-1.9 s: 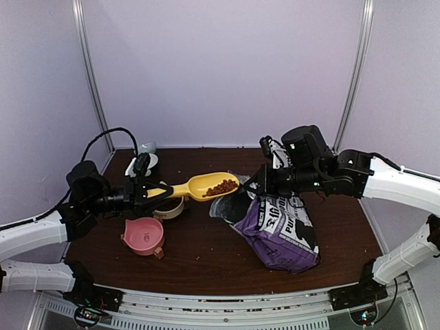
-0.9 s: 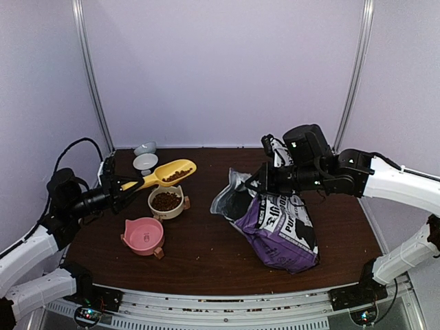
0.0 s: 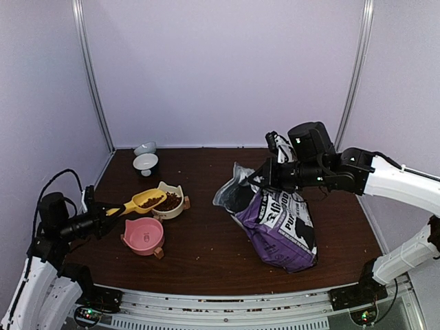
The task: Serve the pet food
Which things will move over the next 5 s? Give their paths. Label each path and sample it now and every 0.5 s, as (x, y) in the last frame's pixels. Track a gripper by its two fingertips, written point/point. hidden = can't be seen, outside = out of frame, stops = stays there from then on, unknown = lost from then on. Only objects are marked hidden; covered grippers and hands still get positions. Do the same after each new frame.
yellow plastic scoop: (141, 202) (135, 212) (127, 217) (120, 222) (115, 226) (112, 225) (120, 220) (148, 215) (175, 209) (208, 208) hidden
purple puppy food bag: (272, 221) (272, 219) (272, 218) (272, 218) (273, 217) (273, 217) (271, 218) (265, 222) (259, 227) (254, 229) (252, 228)
robot's left gripper: (124, 212)/(124, 207) (118, 220)/(119, 216) (111, 224)/(111, 219) (104, 232)/(105, 227) (98, 232)/(101, 227) (96, 228)/(100, 224) (95, 223)/(100, 220) (119, 188)/(123, 188) (165, 182)/(167, 182) (174, 204)/(177, 206) (220, 204)/(225, 208)
robot's right gripper: (250, 179)/(250, 179) (252, 177)/(252, 177) (252, 176)/(252, 176) (252, 177)/(252, 177) (255, 175)/(255, 175) (256, 175)/(256, 175) (256, 175)/(257, 175) (251, 180)/(251, 180) (226, 199)/(226, 199) (218, 196)/(218, 196) (216, 193)/(216, 193)

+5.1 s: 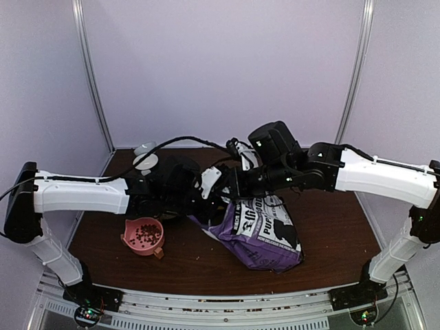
yellow plastic scoop: hidden (252, 233) (248, 233) (252, 224) (263, 221) (269, 229) (264, 219) (274, 222) (271, 235) (263, 236) (246, 221)
purple puppy food bag: (252, 228) (259, 232) (264, 231) (265, 228) (269, 227) (277, 230) (276, 226) (281, 226) (286, 229) (287, 230) (284, 227)
robot's left gripper: (223, 205)/(228, 209) (232, 224)/(234, 229) (234, 232)/(236, 236) (223, 204)/(227, 209) (234, 204)/(238, 208) (246, 216)/(249, 221) (240, 198)/(245, 202) (247, 207)/(251, 212) (248, 231)/(251, 236) (243, 237)/(246, 240) (224, 218)/(227, 217)
robot's right gripper: (218, 193)/(218, 193) (226, 201)/(226, 201) (230, 204)/(230, 204) (234, 190)/(234, 190) (236, 189)/(236, 189) (244, 196)/(244, 196) (246, 190)/(246, 190) (250, 191)/(250, 191) (255, 202)/(255, 202) (257, 197)/(257, 197) (258, 188)/(258, 188)

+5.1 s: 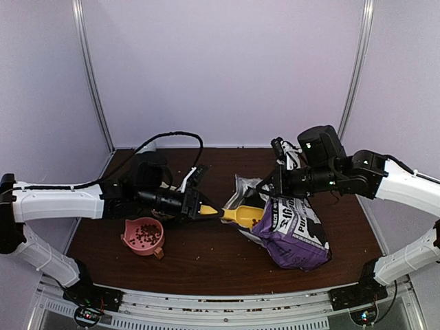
yellow plastic scoop: (240, 216) (231, 207) (225, 200) (220, 195) (212, 187) (167, 176) (149, 189) (142, 201) (134, 212) (127, 219) (122, 222)
robot's left gripper: (220, 215)/(222, 214) (207, 203)/(208, 200) (199, 205)/(200, 201) (193, 198)/(192, 194) (187, 192)/(185, 189) (143, 182)/(143, 177) (131, 202)/(132, 198) (125, 209)/(125, 205) (117, 222)/(118, 218) (110, 228)/(112, 224) (104, 231)/(106, 227)
robot's right gripper: (258, 188)/(258, 188) (259, 186)/(259, 186) (261, 184)/(261, 184) (263, 183)/(263, 183) stops

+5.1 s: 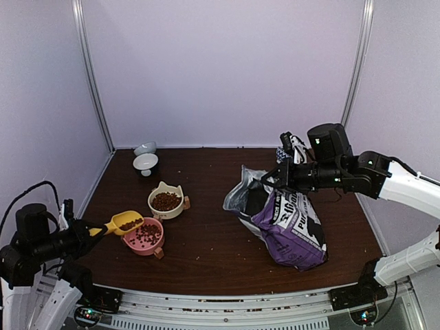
yellow plastic scoop: (120, 223) (116, 228) (111, 224) (108, 213) (113, 185) (127, 175) (137, 184) (141, 189) (142, 192) stops
robot's left gripper: (104, 232)/(106, 228) (100, 233)/(103, 230) (95, 226)/(99, 224) (93, 218)/(98, 217) (94, 183)/(98, 181) (123, 178)/(127, 176) (127, 191)/(130, 188) (131, 194)/(134, 191) (132, 201)/(138, 196) (128, 206)/(141, 196) (113, 204)/(130, 195)

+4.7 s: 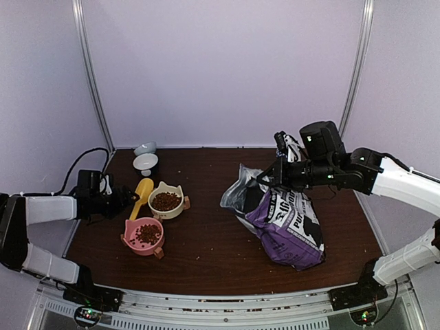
purple puppy food bag: (277, 219) (278, 219) (275, 221) (273, 223) (274, 223) (268, 219) (256, 214) (241, 213) (229, 215) (229, 220) (228, 235)
robot's left gripper: (124, 208)/(139, 197) (104, 170)/(121, 162) (190, 183)/(207, 180) (210, 198)/(227, 194) (220, 218)/(229, 217) (237, 206)/(237, 206) (222, 196)/(222, 196) (226, 185)/(226, 185) (233, 185)/(233, 185) (227, 192)/(227, 192) (222, 208)/(222, 208)
robot's right gripper: (259, 179)/(259, 179) (260, 178)/(260, 178) (250, 184)/(250, 184) (245, 186)/(245, 186) (246, 185)/(246, 185) (257, 173)/(273, 173) (284, 200)/(308, 203) (245, 232)/(267, 224) (225, 236)/(247, 223) (276, 183)/(296, 179) (264, 195)/(272, 187)

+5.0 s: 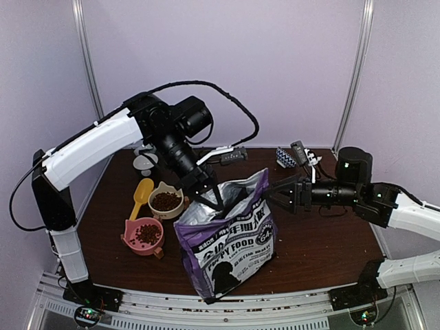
purple puppy food bag: (228, 236) (226, 239) (224, 243) (227, 245) (230, 245) (231, 245) stops
robot's left gripper: (222, 209)/(222, 209) (221, 217)/(221, 217) (219, 219)/(219, 219) (220, 197)/(212, 219) (224, 207)/(224, 233) (222, 207)/(223, 211) (223, 208)/(224, 212) (246, 190)/(250, 212) (263, 211)/(263, 211) (263, 211)/(263, 211) (265, 204)/(267, 214)
robot's right gripper: (264, 196)/(272, 187) (262, 204)/(265, 186) (254, 207)/(253, 201) (266, 207)/(266, 207) (267, 205)/(267, 205) (267, 204)/(267, 200) (268, 199)/(268, 199) (269, 201)/(269, 201) (281, 201)/(280, 195) (286, 205)/(286, 198) (283, 203)/(283, 203)

